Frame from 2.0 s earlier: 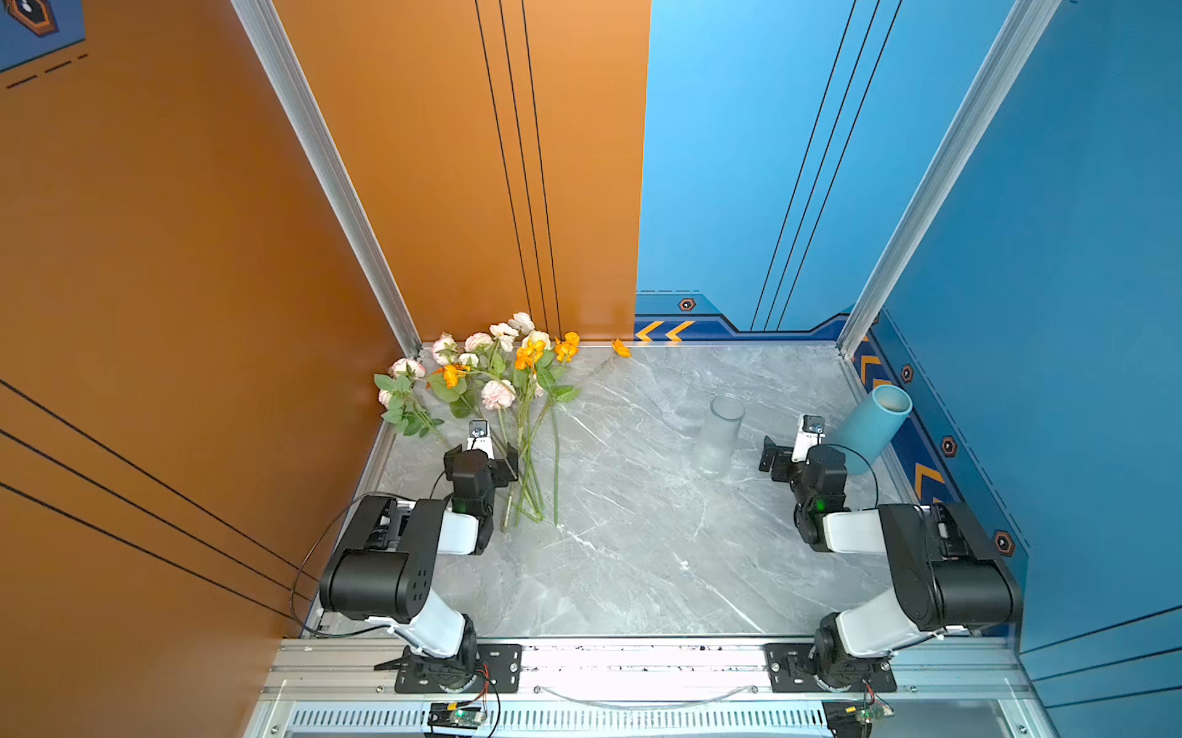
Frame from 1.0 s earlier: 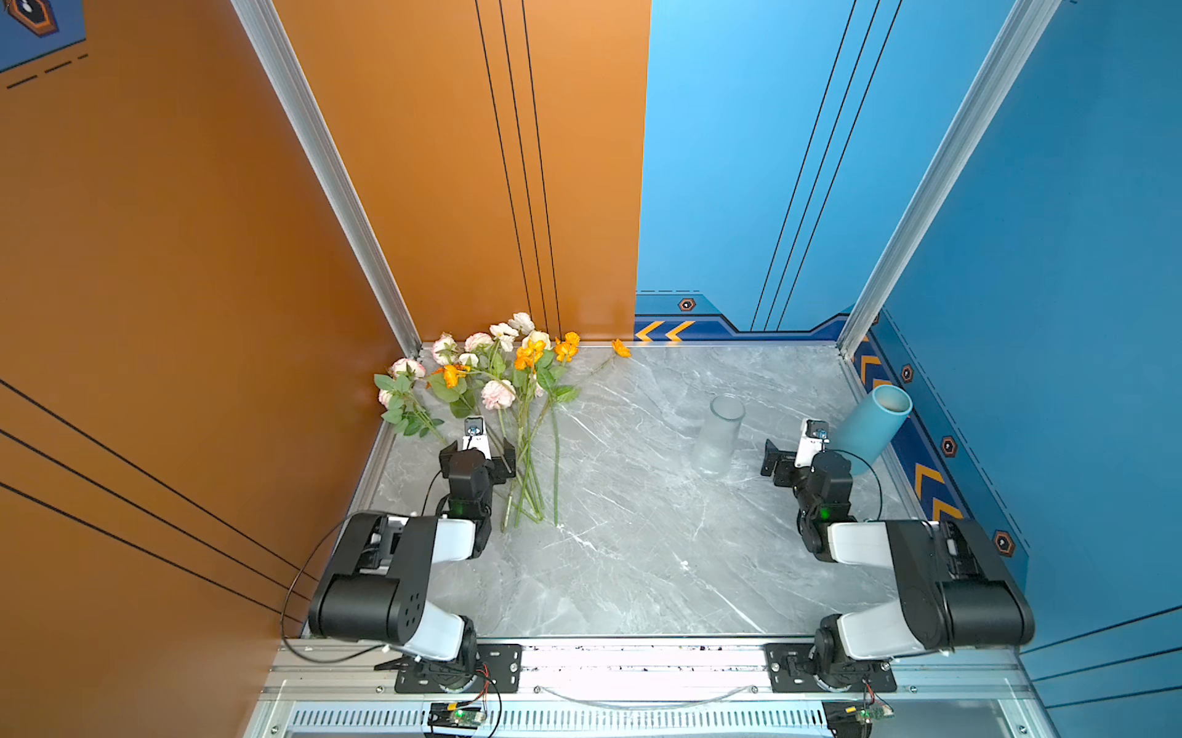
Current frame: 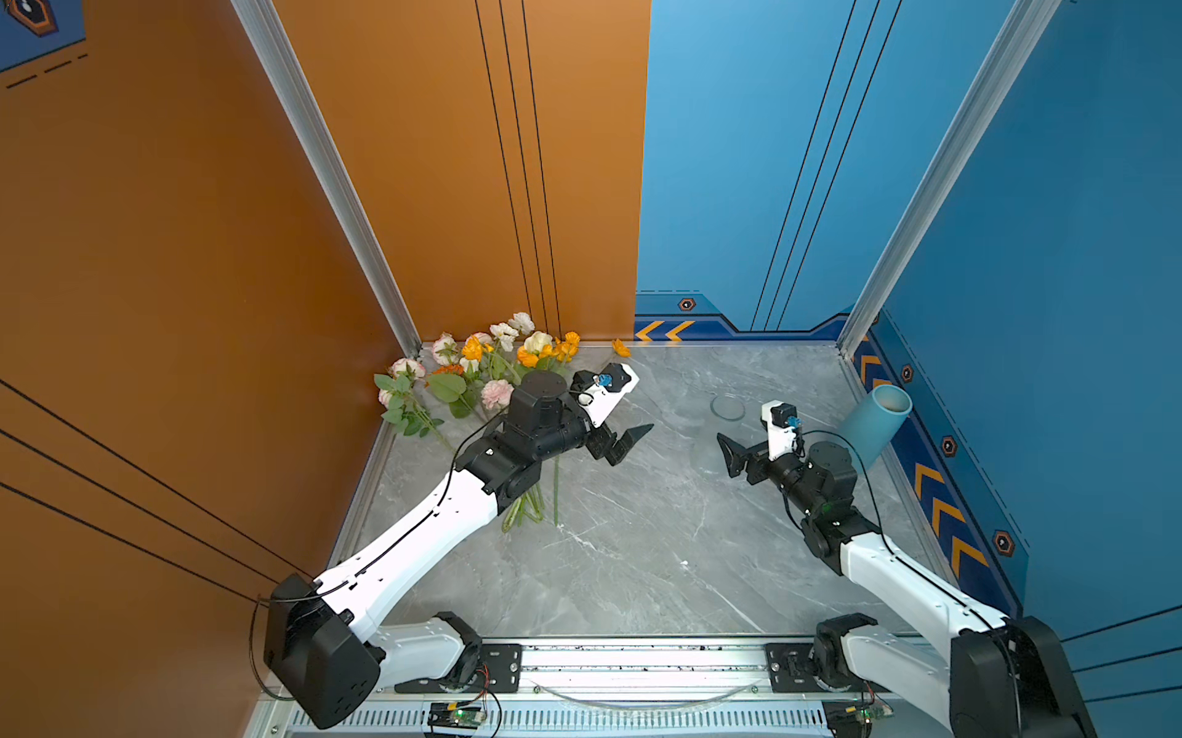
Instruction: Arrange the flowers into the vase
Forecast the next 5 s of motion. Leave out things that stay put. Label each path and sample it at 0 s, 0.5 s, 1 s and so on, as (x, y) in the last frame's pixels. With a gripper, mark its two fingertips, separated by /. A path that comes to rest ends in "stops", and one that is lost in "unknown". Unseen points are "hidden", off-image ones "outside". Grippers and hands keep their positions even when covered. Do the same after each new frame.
clear glass vase: (720, 435) (720, 435) (720, 435) (698, 438) (673, 442) (641, 450) stops
robot's left gripper: (617, 383)/(650, 426) (628, 414)/(655, 460) (628, 413)/(655, 460) (629, 414)/(656, 461) (608, 405)/(639, 449) (572, 381)/(612, 410) (549, 376)/(591, 394) (525, 382)/(569, 390) (511, 401)/(532, 400) (519, 420)/(538, 421) (528, 430)/(544, 431)
robot's right gripper: (719, 436)/(760, 420) (705, 426)/(744, 410) (704, 415)/(736, 401) (703, 413)/(729, 402) (653, 421)/(677, 405) (624, 427)/(646, 409) (611, 434)/(633, 413) (611, 433)/(643, 406) (632, 453)/(667, 422) (577, 508)/(608, 463) (546, 498)/(580, 459)

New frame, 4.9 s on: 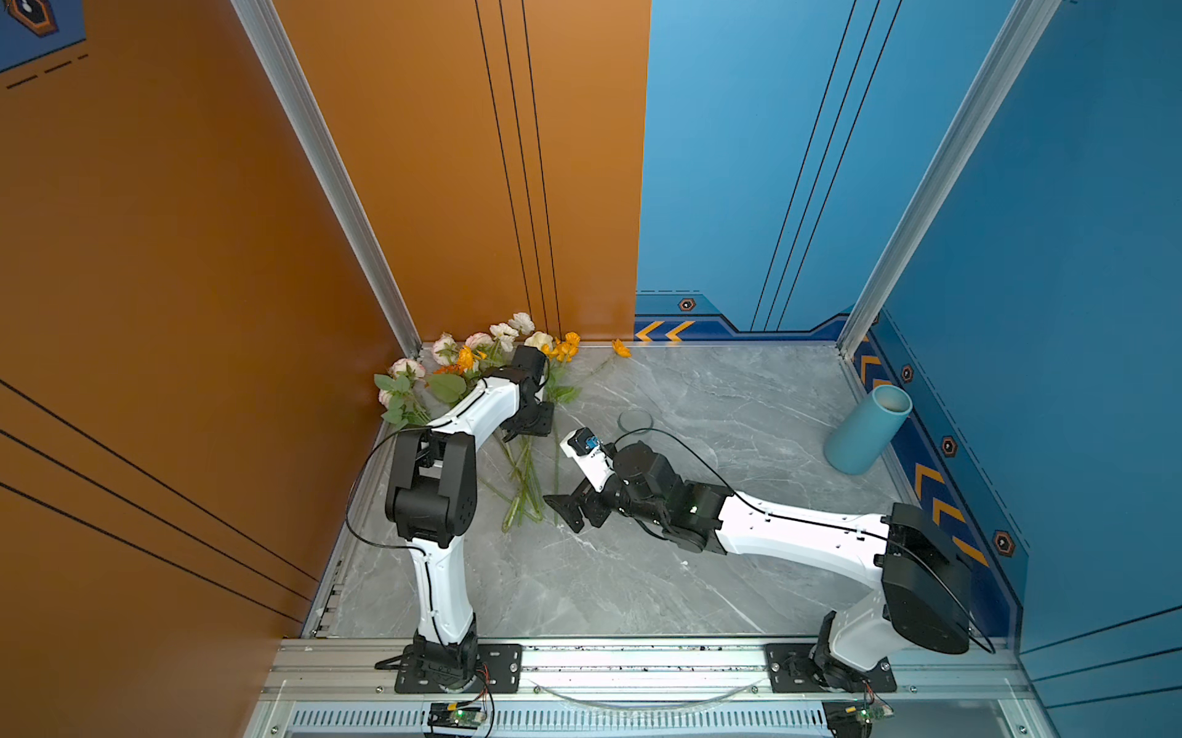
orange poppy stem: (508, 423) (508, 423) (526, 397) (539, 362) (549, 281) (586, 259) (609, 303) (617, 345) (624, 367) stops
robot's left gripper: (527, 429)/(544, 430) (530, 439)/(537, 440) (541, 419)/(544, 418) (565, 385)/(566, 384) (605, 336)/(608, 337) (644, 311)/(647, 312) (646, 351)/(649, 352) (646, 381)/(650, 383) (642, 387)/(652, 391) (621, 390)/(653, 405) (543, 413)/(578, 417)
robot's right gripper: (546, 498)/(579, 458) (552, 490)/(587, 453) (555, 486)/(590, 450) (585, 455)/(622, 420) (621, 443)/(659, 410) (658, 435)/(699, 406) (666, 439)/(706, 411) (665, 445)/(703, 416) (659, 446)/(696, 419) (658, 447)/(694, 420) (609, 490)/(638, 445)

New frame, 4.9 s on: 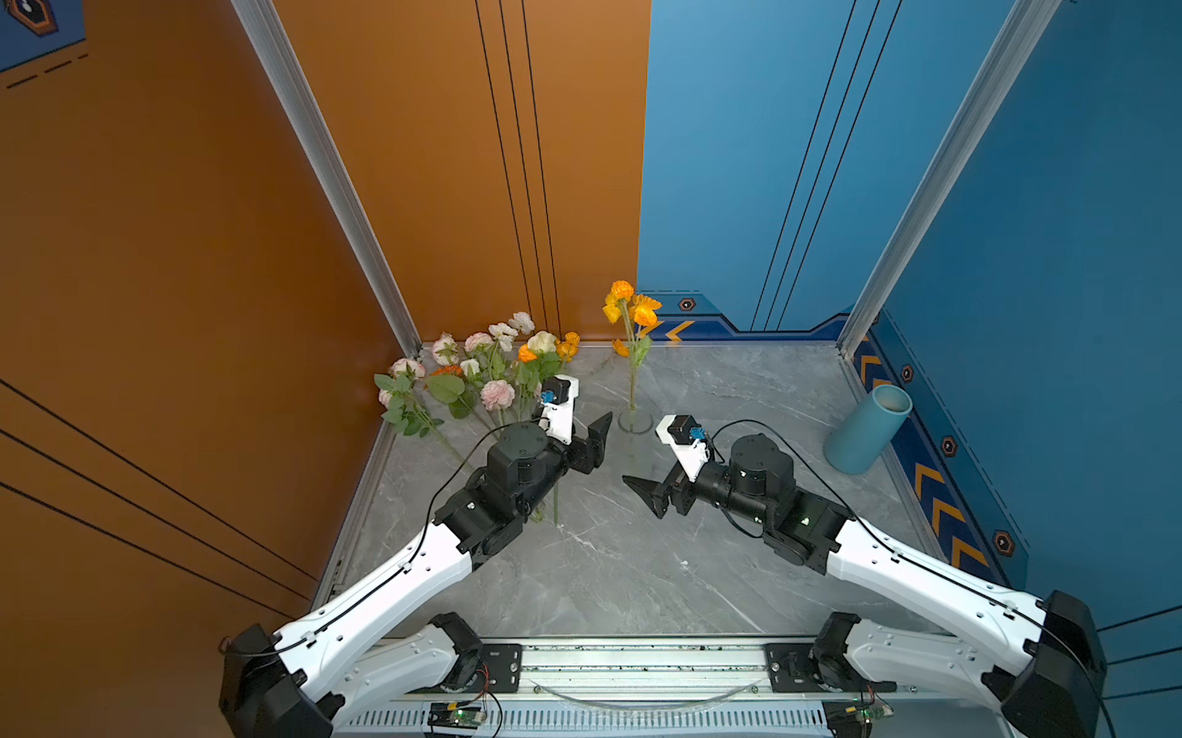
white rose: (502, 432) (502, 432) (502, 432) (502, 432) (502, 432) (501, 432) (493, 429) (486, 417) (529, 374) (632, 309) (656, 307)
robot's left gripper: (576, 405)/(610, 416) (499, 447)/(518, 440) (491, 427)/(501, 422) (492, 428)/(501, 424) (490, 421)/(499, 418) (491, 424)/(498, 421) (492, 424)/(493, 424) (467, 415)/(469, 414) (525, 377)/(527, 377) (626, 332)/(628, 333) (673, 299)/(675, 300)
robot's right gripper: (624, 478)/(655, 435) (569, 519)/(594, 474) (558, 547)/(580, 498) (560, 553)/(579, 504) (559, 555)/(579, 505) (559, 555)/(579, 505) (560, 555)/(579, 505) (565, 552)/(584, 502) (598, 526)/(626, 476) (641, 466)/(681, 432) (657, 457)/(698, 430)

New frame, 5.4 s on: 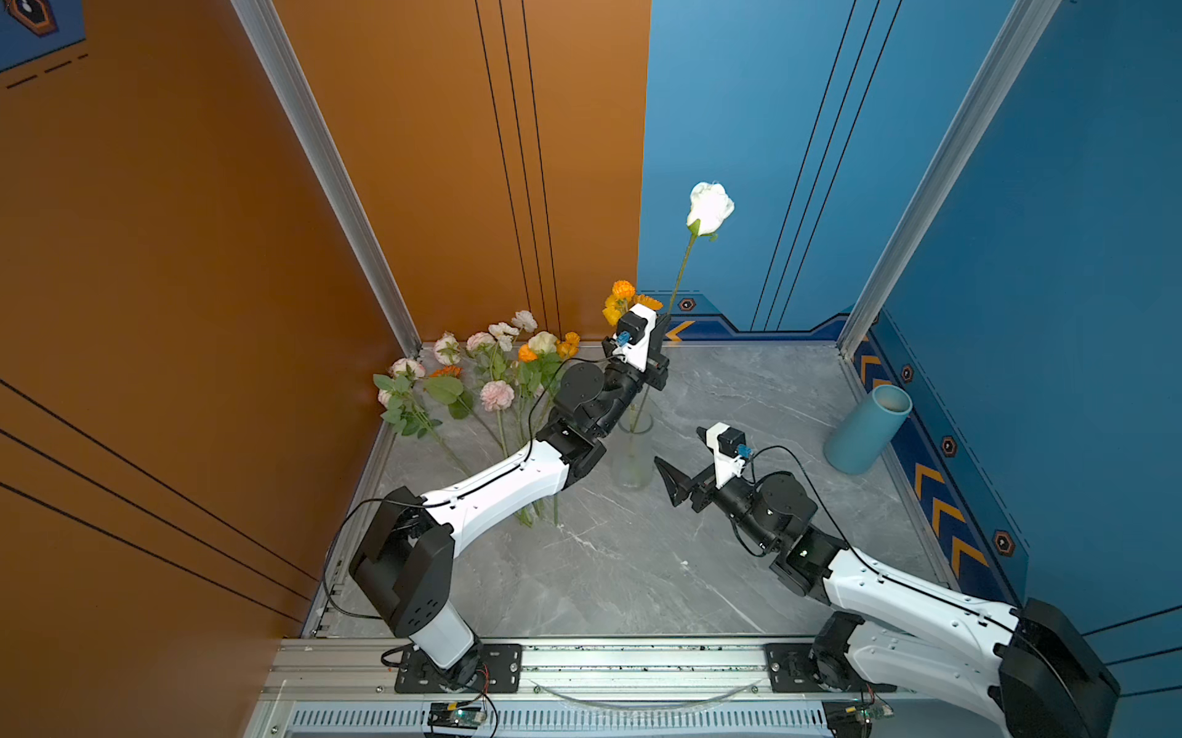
white rose: (672, 310) (670, 365) (658, 373) (674, 376) stops
yellow rose: (547, 423) (547, 423) (547, 423) (547, 423) (547, 423) (547, 423) (547, 423) (545, 418) (528, 393) (501, 373) (511, 352)
cream rose: (534, 413) (534, 413) (534, 413) (534, 413) (534, 413) (534, 413) (534, 413) (532, 407) (524, 378) (498, 361) (473, 394)
robot's left gripper: (667, 316)/(669, 317) (664, 357)/(669, 360) (656, 374)/(668, 382) (584, 354)/(615, 358) (549, 425)/(566, 421) (554, 425)/(566, 422) (547, 425)/(558, 423) (556, 422)/(557, 422) (557, 397)/(559, 397) (522, 364)/(523, 363) (523, 346)/(524, 346)
robot's right gripper: (656, 459)/(696, 431) (655, 461)/(695, 433) (654, 463)/(693, 435) (626, 497)/(663, 455) (596, 544)/(621, 493) (590, 542)/(615, 491) stops

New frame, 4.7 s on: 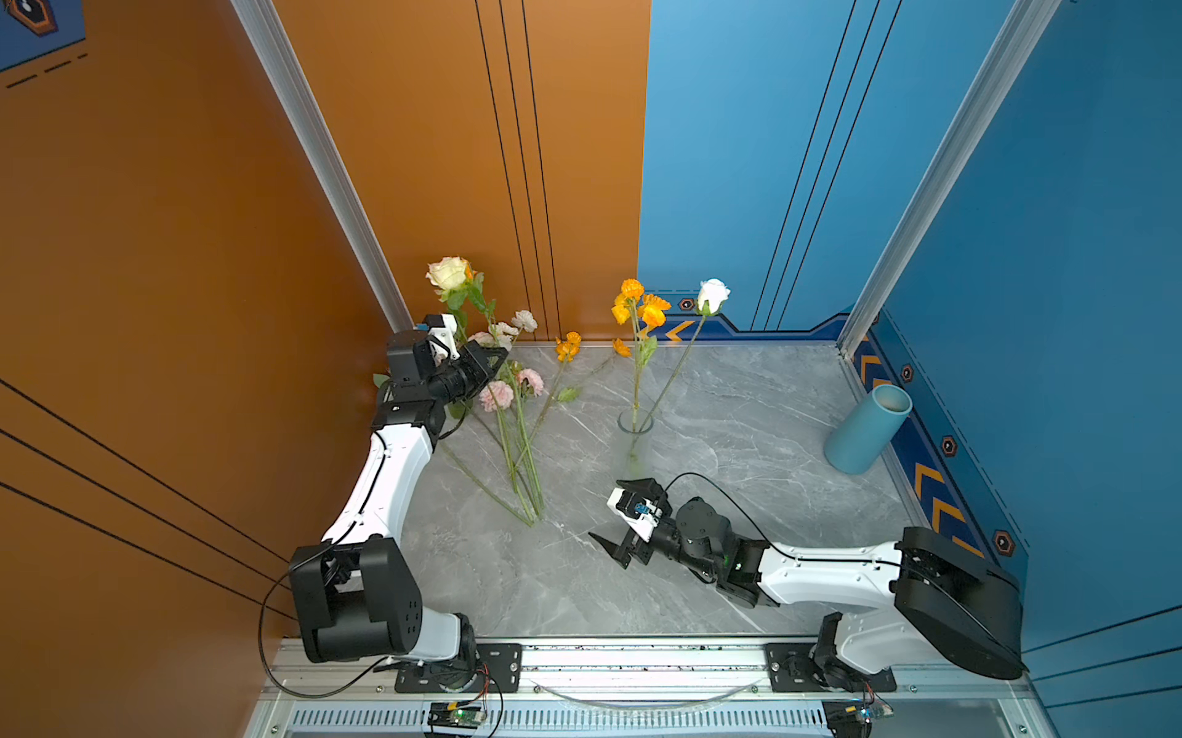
yellow rose: (486, 367) (528, 341) (604, 309) (660, 269) (667, 294) (666, 327) (661, 342) (666, 354) (675, 358) stops
cream rose: (476, 362) (471, 415) stops
robot's left gripper: (507, 353)/(508, 352) (537, 340)/(538, 340) (597, 351)/(599, 352) (666, 319)/(668, 320) (675, 333)/(677, 335) (665, 367)/(666, 369) (660, 384)/(661, 385) (653, 382)/(659, 388) (641, 377)/(656, 393) (530, 371)/(555, 369) (467, 466)/(485, 455)
robot's right gripper: (591, 533)/(617, 484) (591, 533)/(617, 484) (631, 493)/(666, 454) (645, 478)/(682, 446) (645, 478)/(682, 447) (643, 480)/(680, 449) (642, 482)/(679, 450) (642, 483)/(678, 451) (641, 483)/(678, 451) (600, 527)/(629, 479) (574, 564)/(592, 509)

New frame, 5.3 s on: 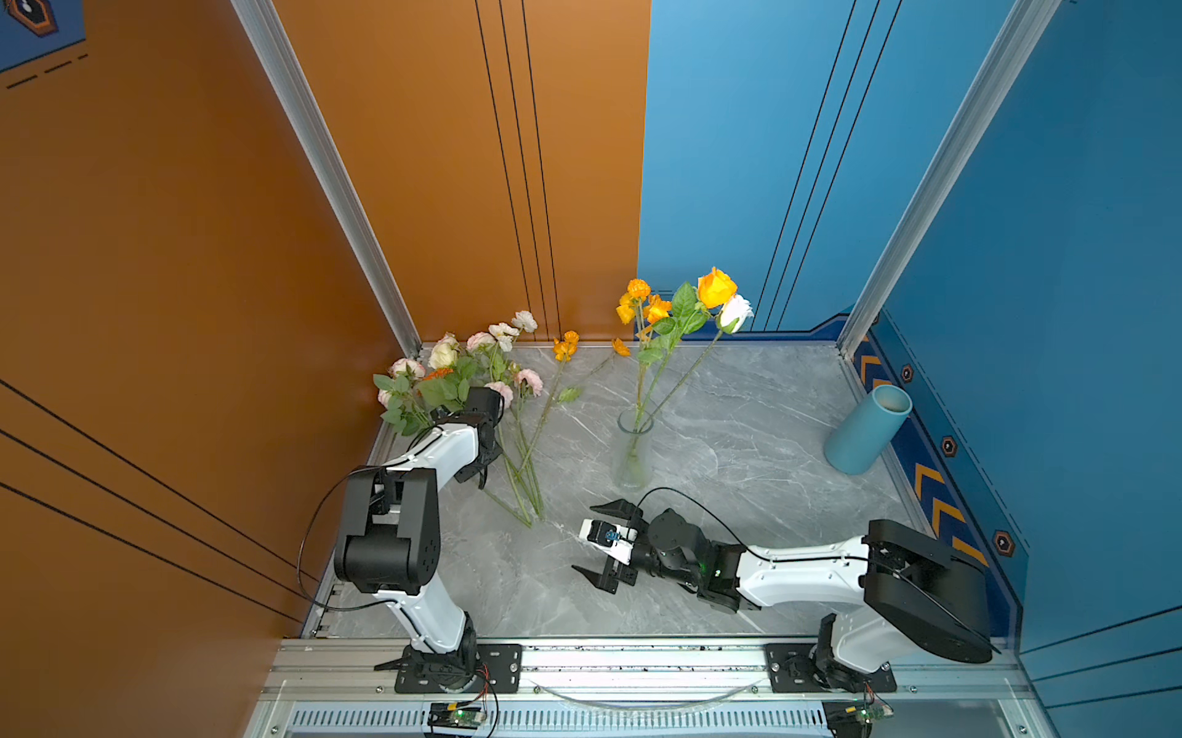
pink peony spray: (441, 434) (441, 434) (441, 434) (441, 432) (450, 400) (472, 323) (521, 240) (572, 203) (589, 225) (582, 233) (574, 225)
robot's left gripper: (461, 469)/(475, 458) (456, 471)/(469, 460) (460, 471)/(470, 463) (466, 470)/(469, 467) (467, 456)/(468, 455) (478, 402)/(480, 402) (554, 345)/(556, 345) (607, 328)/(609, 327) (618, 349)/(620, 349) (603, 346)/(605, 346) (605, 345)/(607, 345)
robot's right gripper: (574, 566)/(592, 510) (575, 563)/(593, 508) (576, 561)/(594, 507) (579, 551)/(599, 500) (589, 530)/(614, 484) (607, 512)/(637, 471) (635, 484)/(673, 453) stops

